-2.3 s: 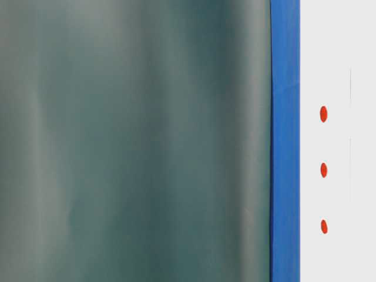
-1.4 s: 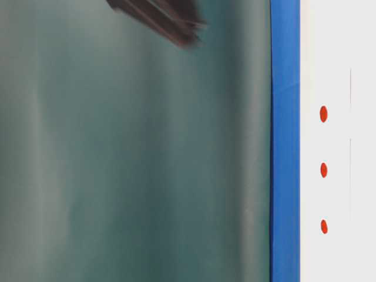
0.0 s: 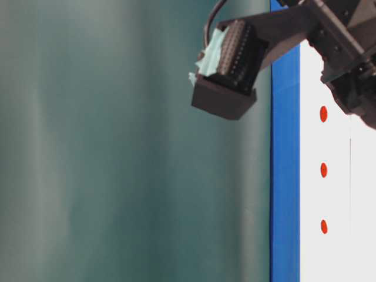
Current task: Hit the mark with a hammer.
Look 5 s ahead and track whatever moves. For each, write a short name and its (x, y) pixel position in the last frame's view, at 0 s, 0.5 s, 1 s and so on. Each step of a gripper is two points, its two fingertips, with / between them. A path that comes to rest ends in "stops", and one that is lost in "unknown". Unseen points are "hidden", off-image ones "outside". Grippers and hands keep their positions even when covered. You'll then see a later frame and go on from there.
wooden mallet: hidden hidden (240, 209) (213, 201) (186, 193) (148, 193) (125, 196) (116, 198) stops
right gripper: (375, 173)/(375, 188) (375, 150)/(375, 159) (259, 134)/(248, 146) (230, 141)/(219, 149) (201, 148)/(191, 153) (162, 153)/(139, 157) (139, 158)/(113, 163) (130, 161)/(104, 166) stops
left gripper: outside outside outside outside outside outside outside outside outside (68, 278)/(79, 280) (86, 235)/(94, 239)

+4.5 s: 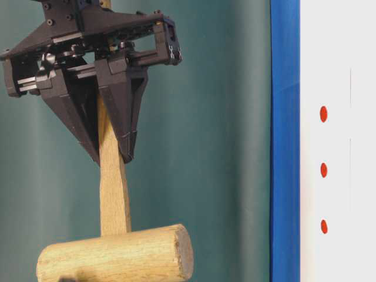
wooden mallet: (114, 199) (113, 198) (119, 197) (130, 200) (146, 202) (153, 204) (154, 205) (157, 203) (162, 194) (162, 182) (159, 177)
right gripper: (129, 161)/(102, 166) (128, 161)/(101, 166) (134, 160)/(109, 164) (155, 142)/(116, 153) (161, 123)/(124, 141) (183, 118)/(154, 133) (199, 118)/(180, 129) (198, 117)/(189, 125) (201, 110)/(192, 117) (201, 98)/(193, 105) (199, 92)/(190, 100)
left gripper: (68, 278)/(79, 281) (86, 235)/(94, 239) (94, 234)/(103, 236) (106, 236)/(112, 231) (130, 240)/(124, 230) (140, 244)/(129, 231) (141, 246)/(130, 232) (143, 246)/(132, 232) (141, 261)/(134, 249) (136, 281)/(132, 276) outside

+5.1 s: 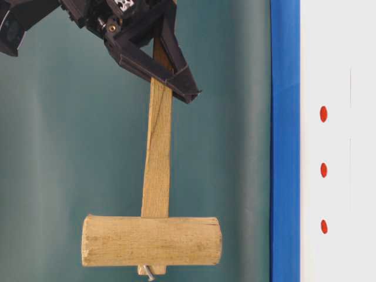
wooden mallet: (157, 179) (149, 174) (263, 165) (204, 155) (190, 141) (251, 120) (230, 105) (165, 81) (189, 63) (261, 59) (180, 72)
right gripper: (197, 95)/(188, 103) (189, 100)/(180, 107) (285, 87)/(277, 93) (238, 83)/(230, 89) (232, 71)/(223, 78) (294, 48)/(285, 54) (276, 32)/(266, 39) (211, 14)/(202, 18) (227, 0)/(218, 0) (305, 0)/(296, 0) (223, 6)/(214, 7)

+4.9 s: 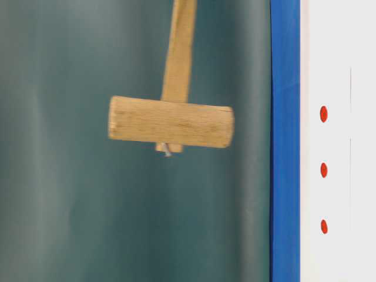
wooden mallet: (179, 65) (186, 125) (191, 174) (190, 178) (190, 182) (191, 181) (191, 181) (206, 180) (238, 180) (239, 182) (226, 183)
right gripper: (222, 0)/(213, 0) (226, 49)/(218, 53) (230, 90)/(221, 97) (229, 95)/(220, 103) (229, 99)/(219, 107) (229, 99)/(220, 107) (229, 99)/(220, 107) (230, 98)/(219, 107) (223, 100)/(206, 109) (209, 102)/(192, 111) (206, 102)/(190, 111)
left gripper: outside outside outside outside outside (182, 232)/(173, 231) (186, 224)/(178, 225) (189, 225)/(182, 224) (193, 226)/(187, 222) (188, 219)/(197, 227) (178, 221)/(209, 238)

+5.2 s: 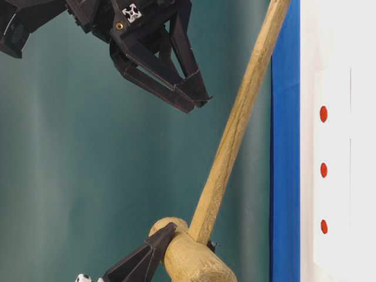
wooden mallet: (217, 183) (213, 182) (210, 182) (205, 183) (206, 184) (222, 166) (217, 150) (222, 163) (259, 191) hidden hidden
right gripper: (206, 102)/(190, 111) (259, 124)/(230, 127) (255, 127)/(239, 133) (252, 129)/(238, 136) (253, 129)/(239, 136) (242, 93)/(229, 101) (230, 65)/(218, 76) (240, 52)/(227, 67) (299, 50)/(283, 70) (346, 82)/(340, 101) (375, 102)/(375, 121)
left gripper: (173, 224)/(213, 243) (169, 223)/(210, 241) (168, 222)/(209, 241) (163, 223)/(204, 241) (148, 223)/(204, 246) (136, 260)/(198, 275) outside outside outside outside outside

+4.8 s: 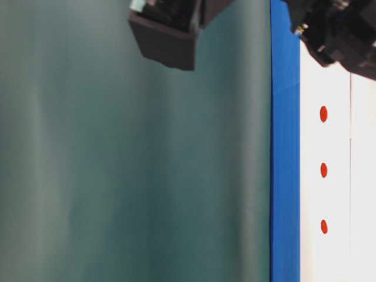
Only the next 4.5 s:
right gripper: (375, 103)/(375, 120) (375, 101)/(375, 122) (359, 98)/(356, 122) (271, 87)/(252, 115) (188, 31)/(165, 49) outside outside outside outside outside

